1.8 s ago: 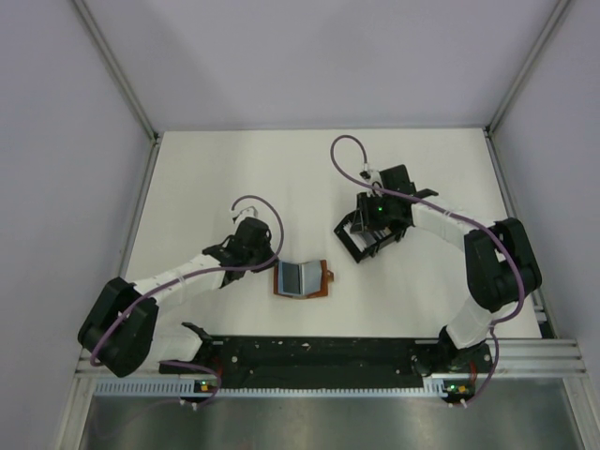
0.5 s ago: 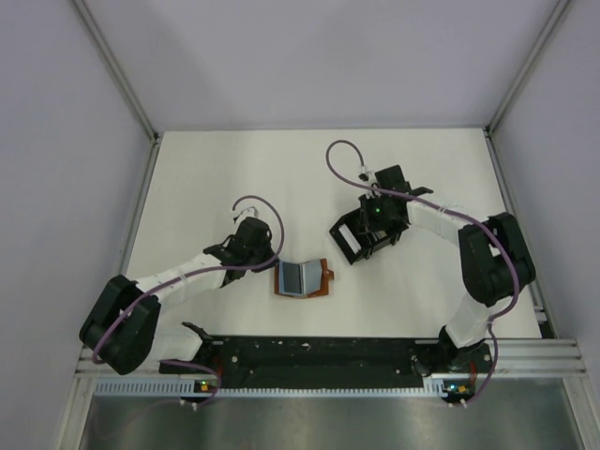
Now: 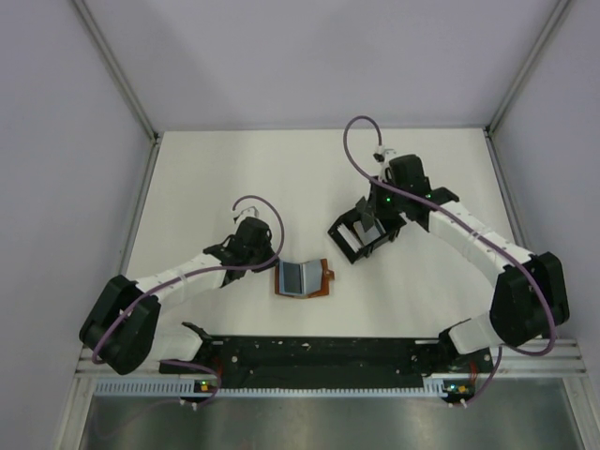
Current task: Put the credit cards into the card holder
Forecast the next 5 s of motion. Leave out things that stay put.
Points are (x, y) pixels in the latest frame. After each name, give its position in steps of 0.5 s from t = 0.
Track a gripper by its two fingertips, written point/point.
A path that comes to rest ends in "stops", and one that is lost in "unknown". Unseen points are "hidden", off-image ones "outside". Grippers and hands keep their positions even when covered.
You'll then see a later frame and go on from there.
dark credit card: (366, 214) (337, 245) (307, 258) (291, 265) (287, 266) (286, 267) (287, 272) hidden (308, 267) (307, 273) (305, 279)
robot's left gripper: (277, 259)/(277, 259) (278, 259)/(278, 259) (276, 260)/(276, 260) (276, 262)/(276, 262) (276, 262)/(276, 262) (276, 263)/(276, 263) (276, 263)/(276, 263) (276, 263)/(276, 263) (268, 276)/(268, 276) (269, 274)/(269, 274) (272, 271)/(272, 271)
robot's right gripper: (364, 211)/(364, 211) (337, 241)/(337, 241) (303, 260)/(303, 260) (291, 259)/(291, 259) (287, 261)/(287, 261) (286, 263)/(286, 263) (286, 263)/(286, 263) (294, 264)/(294, 264) (300, 256)/(300, 256) (307, 271)/(307, 271) (305, 277)/(305, 277)

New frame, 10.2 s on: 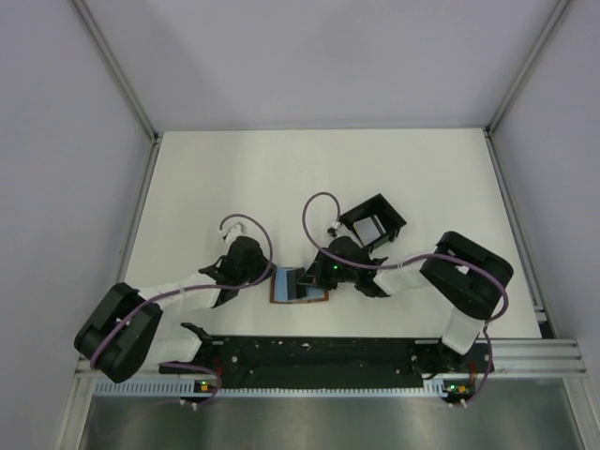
dark credit card: (297, 283) (301, 282) (293, 284) (288, 286) stops
robot's right gripper: (299, 282)/(300, 282) (303, 277)/(313, 278) (294, 281)/(302, 281) (290, 286)/(296, 286) (293, 272)/(302, 271) (326, 243)/(339, 242) (345, 232)/(358, 231) (338, 236)/(351, 234) (340, 232)/(354, 230) (334, 236)/(349, 233) (333, 237)/(346, 235)

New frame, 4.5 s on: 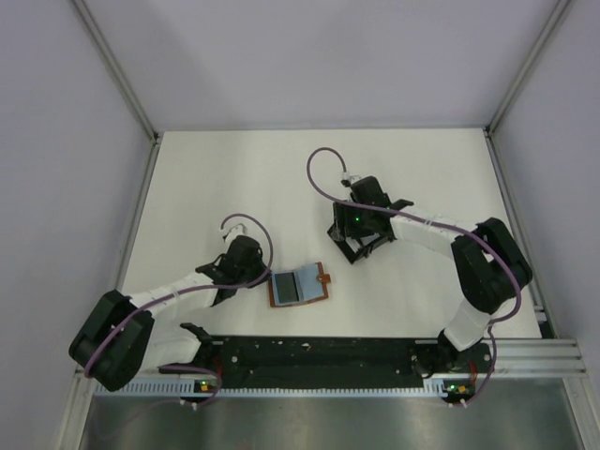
black card tray: (367, 230) (364, 232) (362, 233) (362, 233) (362, 233) (362, 233) (362, 233) (356, 237) (347, 243) (343, 251) (342, 252)
robot's right gripper: (334, 236)/(349, 233) (333, 237)/(346, 235) (338, 234)/(346, 233) (339, 229)/(350, 227) (337, 229)/(348, 227) (344, 232)/(361, 229) (345, 231)/(368, 227) (342, 236)/(355, 233) (335, 242)/(340, 241) (329, 252)/(334, 252) (318, 261)/(327, 259)

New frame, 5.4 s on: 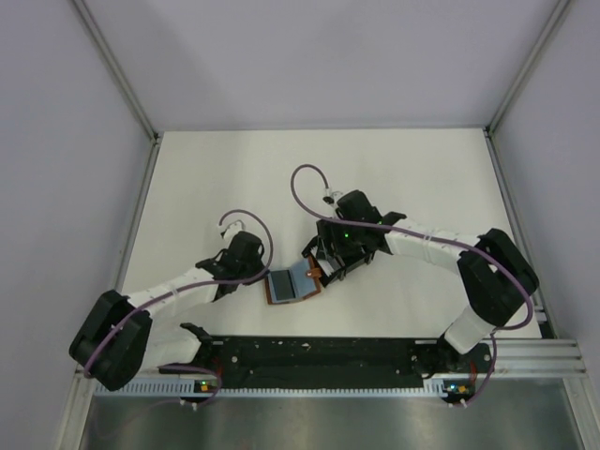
black card tray: (340, 254) (339, 255) (339, 255) (339, 255) (342, 254) (348, 251) (350, 250) (350, 250) stops
robot's left gripper: (265, 270)/(265, 270) (262, 272)/(262, 272) (263, 272)/(263, 272) (263, 272)/(263, 272) (245, 273)/(262, 266) (263, 228)/(285, 221) (301, 240)/(317, 236) (305, 253)/(320, 249) (313, 257)/(318, 255) (319, 256)/(320, 256) (321, 254)/(321, 254)
robot's right gripper: (317, 257)/(333, 252) (311, 261)/(324, 257) (312, 259)/(322, 257) (319, 248)/(325, 247) (348, 242)/(357, 242) (360, 236)/(370, 235) (335, 234)/(346, 233) (335, 241)/(352, 240) (333, 250)/(348, 249) (335, 251)/(342, 251) (328, 252)/(334, 252)

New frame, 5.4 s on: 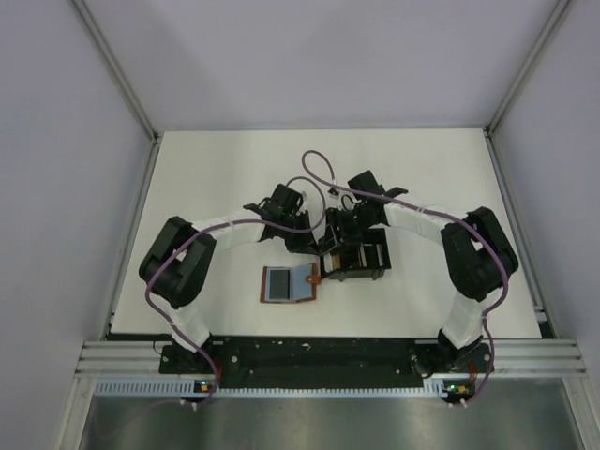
robot's left gripper: (320, 252)/(320, 252) (318, 252)/(318, 252) (318, 252)/(318, 252) (318, 251)/(318, 251) (318, 251)/(318, 251) (316, 251)/(316, 251) (317, 252)/(317, 252) (317, 250)/(317, 250) (287, 239)/(287, 239) (280, 236)/(280, 236) (279, 238)/(279, 238)
robot's right gripper: (321, 254)/(330, 254) (326, 247)/(340, 247) (332, 243)/(349, 244) (335, 243)/(344, 242) (342, 245)/(350, 244) (343, 242)/(355, 241) (349, 235)/(370, 233) (344, 234)/(358, 231) (338, 240)/(349, 237) (343, 242)/(354, 238) (345, 243)/(353, 239)

